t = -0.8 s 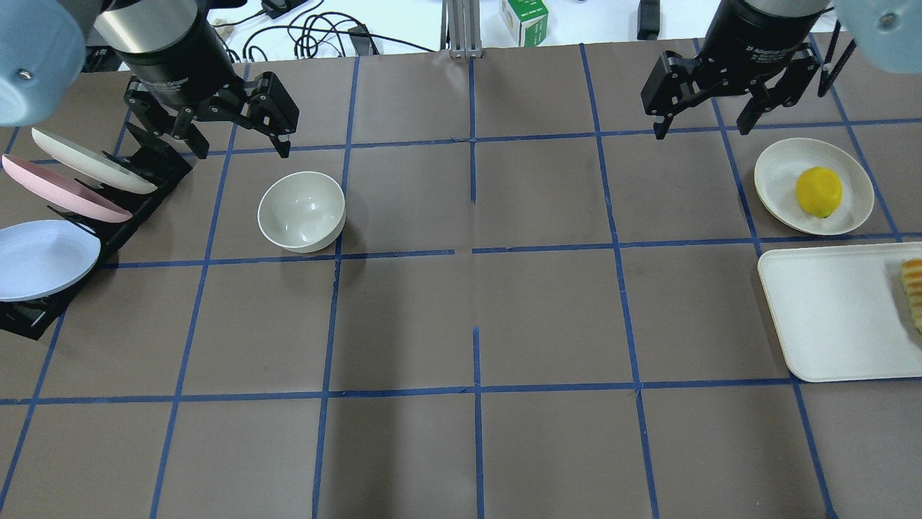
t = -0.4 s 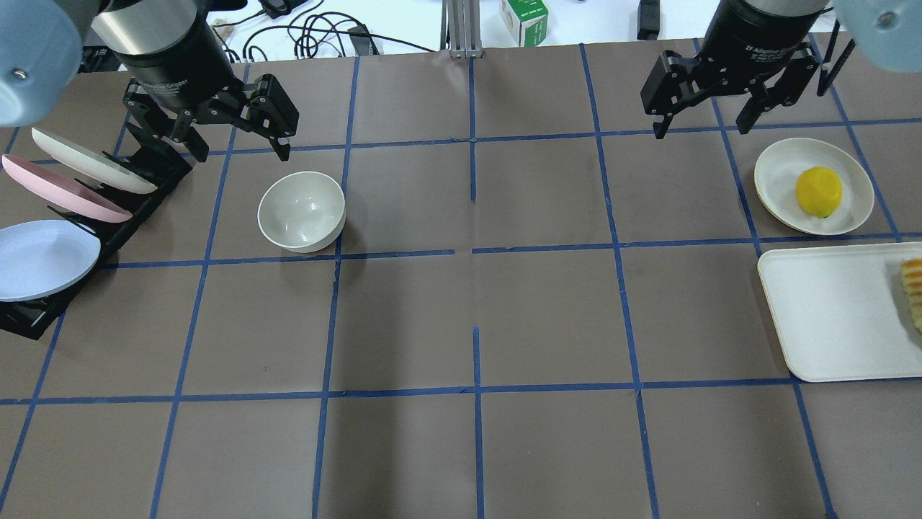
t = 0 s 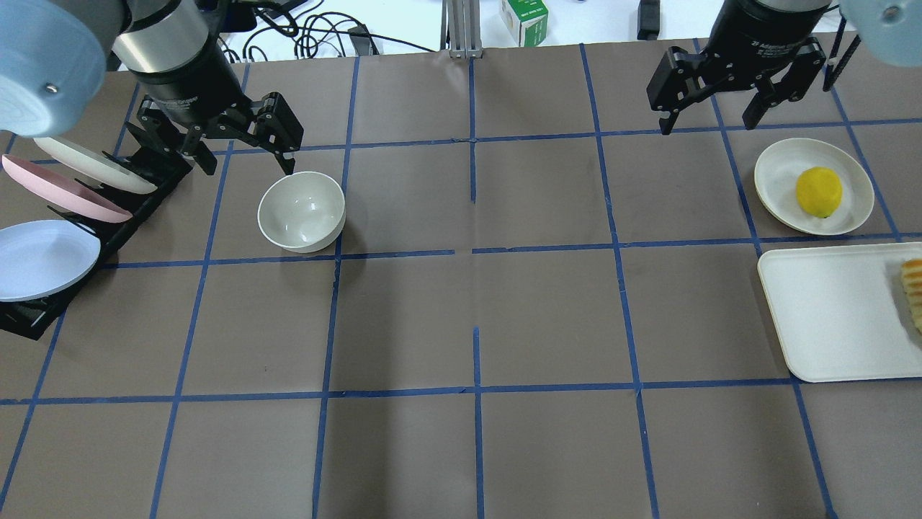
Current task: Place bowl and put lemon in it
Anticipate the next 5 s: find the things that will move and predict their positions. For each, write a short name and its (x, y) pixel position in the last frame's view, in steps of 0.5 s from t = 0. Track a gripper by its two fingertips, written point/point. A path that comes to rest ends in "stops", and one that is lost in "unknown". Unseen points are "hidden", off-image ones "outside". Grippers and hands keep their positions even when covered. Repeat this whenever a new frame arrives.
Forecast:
white bowl: (301, 212) (301, 212) (301, 212) (301, 212) (301, 212) (322, 205) (401, 202) (458, 209) (463, 223) stops
yellow lemon: (818, 192) (818, 192) (818, 192) (818, 192) (818, 192) (821, 193) (829, 189) (846, 177) (840, 159) (746, 150) (591, 165)
robot's left gripper: (217, 168)/(288, 167) (219, 170)/(273, 165) (228, 199)/(272, 198) (241, 219)/(281, 218) (272, 221)/(279, 220) (289, 218)/(289, 218) (374, 215)/(374, 215) (425, 223)/(425, 223) (426, 230)/(432, 229) (362, 198)/(410, 188) (252, 162)/(316, 160)
robot's right gripper: (666, 129)/(743, 125) (713, 113)/(791, 112) (797, 123)/(868, 125) (815, 165)/(872, 163) (797, 181)/(847, 177) (799, 196)/(848, 191) (805, 201)/(838, 197) (826, 185)/(861, 181) (820, 166)/(861, 160) (713, 157)/(757, 153) (567, 168)/(608, 168)

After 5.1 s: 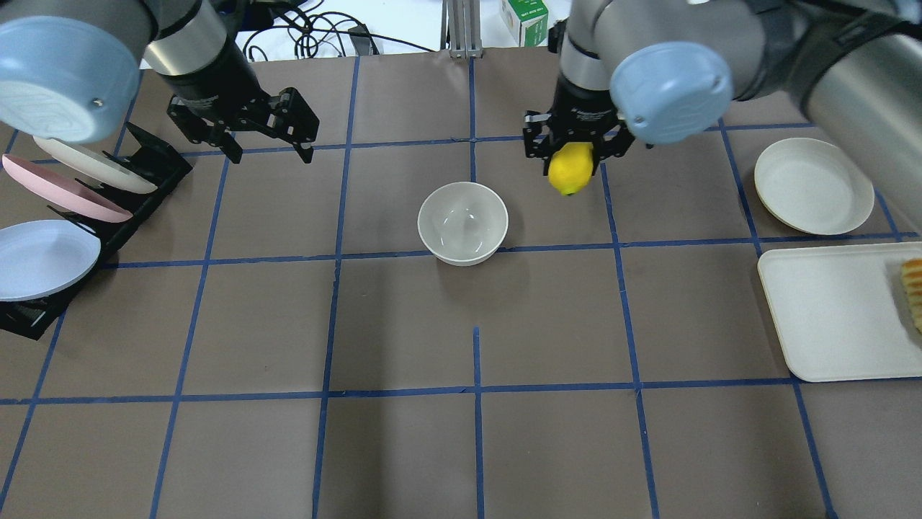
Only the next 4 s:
yellow lemon: (571, 167) (473, 211) (460, 223) (460, 226) stops
robot's left gripper: (243, 159)/(308, 158) (194, 163)/(265, 163) (191, 166)/(263, 164) stops
robot's right gripper: (547, 171)/(588, 172) (450, 211)/(486, 211) (443, 223)/(477, 222) (444, 230)/(478, 229) (437, 224)/(488, 222) (473, 175)/(534, 176) (561, 144)/(637, 152) (574, 156)/(652, 156) (577, 158)/(656, 157)

